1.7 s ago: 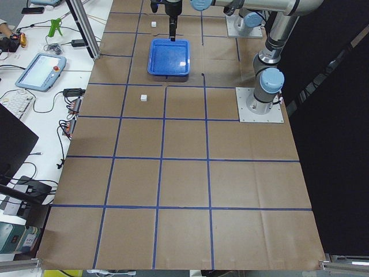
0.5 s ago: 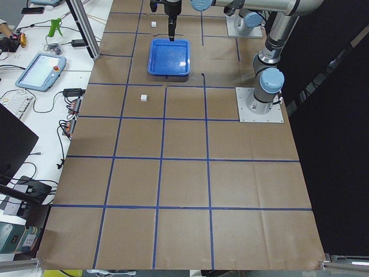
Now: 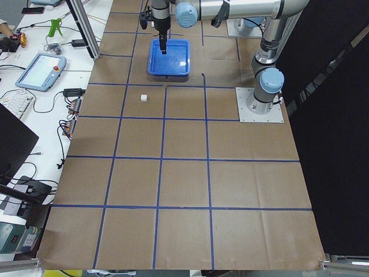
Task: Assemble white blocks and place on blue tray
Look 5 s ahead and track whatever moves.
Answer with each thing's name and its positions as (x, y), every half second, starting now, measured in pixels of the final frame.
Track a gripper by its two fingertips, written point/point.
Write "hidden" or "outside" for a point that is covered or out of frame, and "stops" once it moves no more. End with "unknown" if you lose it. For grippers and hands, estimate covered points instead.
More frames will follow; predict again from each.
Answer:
white block: (144, 98) (144, 98) (144, 98) (144, 98) (144, 96) (146, 90) (154, 78) (163, 66) (171, 56) stops
robot's left gripper: (164, 54)/(165, 42) (147, 84)/(148, 72) (140, 99)/(143, 88) (145, 104)/(147, 94) (145, 101)/(146, 96) (145, 91)/(149, 88) (153, 71)/(158, 70) (163, 58)/(168, 58) (169, 59)/(174, 59) (167, 57)/(176, 58) (161, 46)/(175, 47)
robot's right gripper: outside outside outside outside outside outside/(150, 0) (163, 12)/(151, 11) (162, 21)/(150, 20) (163, 24)/(151, 24) (163, 25)/(152, 25) (160, 26)/(153, 26)

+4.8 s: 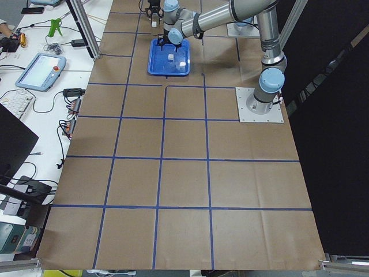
white block: (153, 24) (153, 22) (153, 20) (153, 17) (156, 14) (160, 24) (163, 36) (167, 47) (169, 49) (170, 52) (171, 53)
robot's left gripper: (163, 51)/(176, 52) (161, 38)/(175, 37) (161, 38)/(172, 31) (165, 39)/(172, 28) (171, 39)/(172, 27) stops
robot's right gripper: (161, 26)/(153, 26) (159, 26)/(154, 25) (158, 25)/(154, 25) (155, 17)/(151, 17) (159, 15)/(154, 15) (163, 25)/(158, 25) (166, 40)/(161, 39) (171, 48)/(166, 48) (173, 52)/(168, 51) (175, 54)/(170, 54) (175, 54)/(170, 54)

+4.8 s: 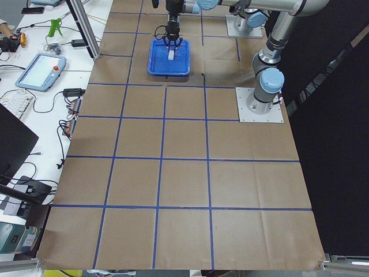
robot's right gripper: (175, 54)/(170, 54) (175, 54)/(170, 54) (174, 54)/(170, 54) (174, 54)/(170, 54) (175, 55)/(170, 54) (175, 55)/(170, 55) (175, 55)/(170, 55) (178, 54)/(167, 53) (176, 51)/(163, 48) (174, 41)/(162, 38) (173, 23)/(163, 20)

